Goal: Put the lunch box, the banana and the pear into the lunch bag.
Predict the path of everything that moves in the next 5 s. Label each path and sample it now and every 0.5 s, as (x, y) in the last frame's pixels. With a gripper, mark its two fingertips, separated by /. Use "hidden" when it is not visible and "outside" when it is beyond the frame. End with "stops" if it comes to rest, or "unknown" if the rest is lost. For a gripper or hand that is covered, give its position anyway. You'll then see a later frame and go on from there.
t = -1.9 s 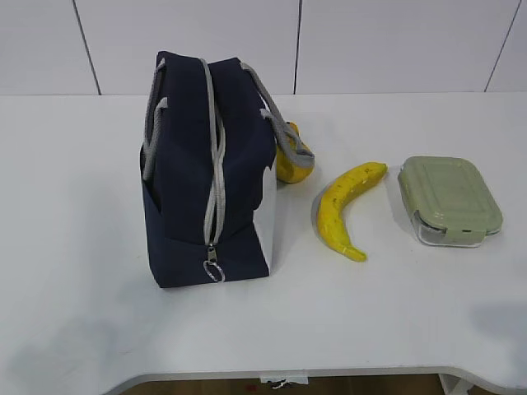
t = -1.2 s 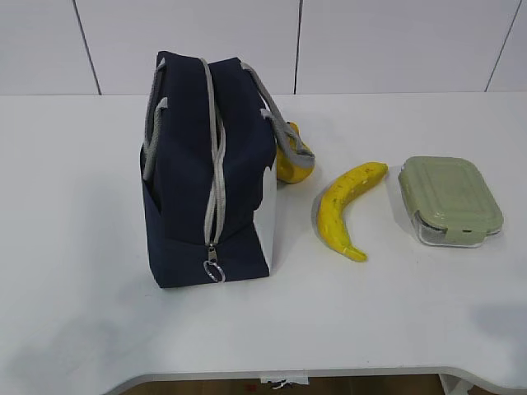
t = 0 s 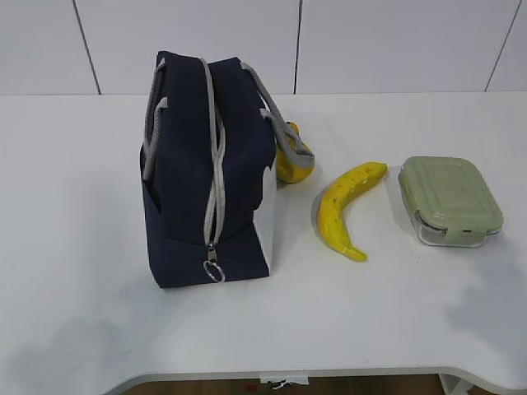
robot's right gripper: outside outside outside (515, 162)/outside outside outside outside (524, 172)/outside (505, 171)/(525, 195) (490, 182)/(509, 207) (487, 178)/(504, 203)

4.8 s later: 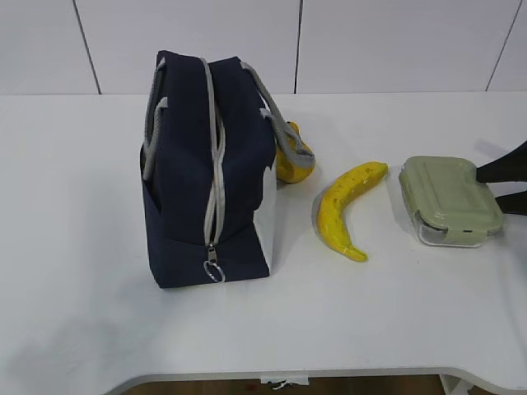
green-lidded lunch box: (450, 200) (444, 200) (441, 200) (441, 200) (441, 200) (437, 199) (436, 198) (448, 195) (464, 165) (450, 119) (388, 71)
robot's right gripper: (487, 180)/(504, 205) (477, 176)/(494, 201) (462, 183)/(480, 205) (460, 189)/(477, 211) (458, 188)/(473, 209) (459, 188)/(470, 204) (459, 188)/(469, 204) (468, 189)/(480, 207) (488, 147)/(502, 167) (491, 95)/(503, 118) (409, 53)/(421, 75)

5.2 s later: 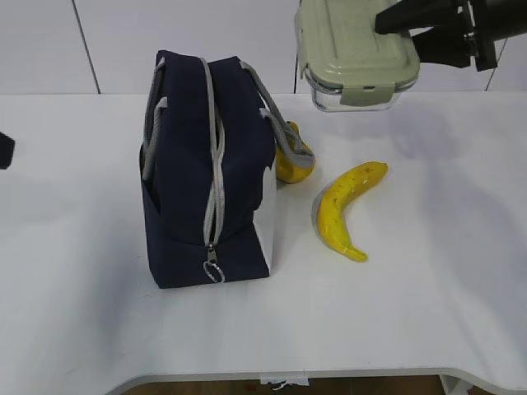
navy lunch bag: (209, 171) (209, 171) (209, 171) (210, 172) (212, 174) (220, 172) (224, 165) (203, 176) (195, 181) (193, 184) (190, 188)
green-lidded lunch box: (357, 49) (325, 45) (302, 44) (266, 48) (251, 68) (263, 114) (244, 123) (218, 136) (197, 143) (192, 165) (191, 173)
robot's left gripper: outside/(7, 158) (95, 130)/(118, 115) (152, 133)/(180, 122) (174, 139)/(175, 138) (173, 141)/(174, 141) (171, 130)/(172, 130) (186, 116)/(187, 116) (174, 138)/(175, 138) (162, 148)/(163, 148) (161, 149)/(162, 149) (143, 172)/(144, 172)
robot's right gripper: (380, 30)/(393, 53) (350, 24)/(363, 47) (329, 18)/(341, 43) (292, 20)/(306, 46) (275, 51)/(290, 73) (289, 96)/(306, 108) (252, 100)/(271, 112) (224, 115)/(243, 127) (204, 127)/(224, 137) (198, 156)/(217, 165) (197, 159)/(216, 167)

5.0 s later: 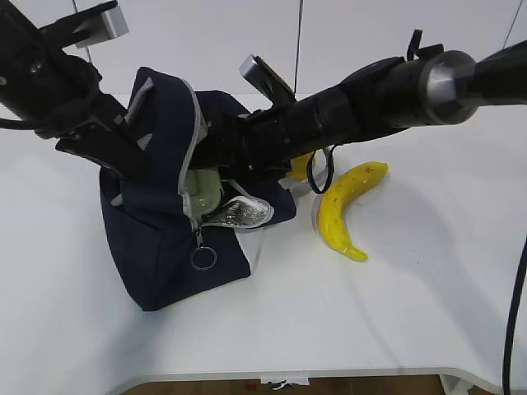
green-lidded lunch box: (191, 174) (188, 181) (186, 188) (186, 195) (185, 199) stops
robot's left gripper: (143, 173)/(144, 174) (142, 177)/(143, 177) (142, 177)/(143, 177) (141, 177)/(142, 177) (139, 183)/(140, 183) (132, 186)/(133, 187) (130, 187)/(131, 187) (130, 187)/(131, 188) (129, 190)/(130, 190) (132, 189)/(133, 189) (133, 188)/(134, 189)
robot's right gripper: (197, 159)/(216, 168) (197, 160)/(219, 169) (211, 153)/(231, 163) (221, 122)/(242, 133) (252, 96)/(279, 105) (322, 76)/(356, 81) (356, 86)/(393, 93) (355, 145)/(388, 158) (344, 152)/(374, 167) (347, 148)/(377, 162) (339, 159)/(374, 176)

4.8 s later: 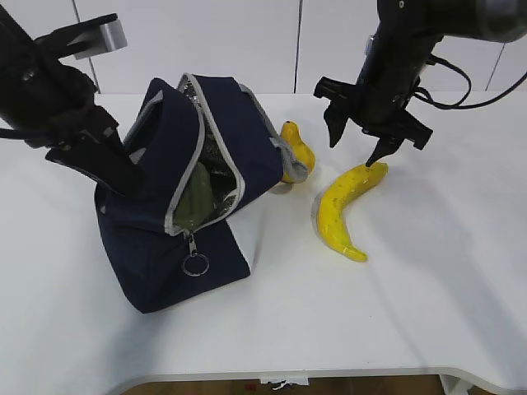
navy lunch bag: (185, 188) (185, 188) (185, 188) (185, 188) (186, 188) (188, 186) (192, 183) (195, 180) (197, 176) stops
yellow banana: (341, 209) (341, 209) (341, 210) (362, 209) (373, 163) (329, 127) (270, 99) (214, 76) (202, 106) (205, 138) (196, 149)
robot's left gripper: (133, 188)/(134, 189) (133, 189)/(134, 189) (133, 190)/(134, 190) (131, 193)/(132, 193) (132, 192)/(133, 192) (159, 155)/(160, 155) (162, 150)/(163, 150) (164, 142)/(165, 142) (162, 137)/(163, 137) (158, 125)/(160, 124) (156, 126)/(157, 126)
robot's right gripper: (342, 143)/(374, 159) (338, 175)/(373, 192) (334, 189)/(367, 206) (350, 195)/(366, 203) (364, 144)/(382, 145) (339, 90)/(358, 91) (242, 36)/(258, 44) (205, 58)/(219, 70) (175, 99)/(190, 105) (191, 131)/(206, 135) (183, 120)/(218, 130)

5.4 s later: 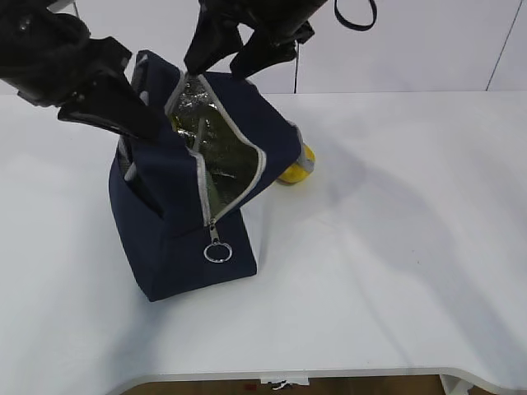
yellow pear: (292, 157) (292, 157) (292, 157) (292, 157) (292, 157) (293, 157) (297, 156) (308, 122) (311, 77) (264, 84) (217, 90)
robot's left gripper: (152, 132)/(153, 131) (149, 143)/(150, 143) (148, 146)/(149, 146) (148, 147)/(149, 147) (148, 148)/(149, 148) (148, 148)/(149, 148) (148, 148)/(149, 148) (148, 148)/(149, 148) (147, 148)/(148, 148) (148, 144)/(149, 143) (149, 139)/(150, 139)
robot's right gripper: (203, 70)/(241, 73) (292, 76)/(333, 71) (284, 100)/(322, 98) (282, 125)/(316, 123) (283, 131)/(314, 129) (285, 133)/(312, 131) (290, 135)/(307, 134) (321, 96)/(338, 94) (313, 30)/(332, 32) outside/(278, 4) (225, 31)/(243, 43)

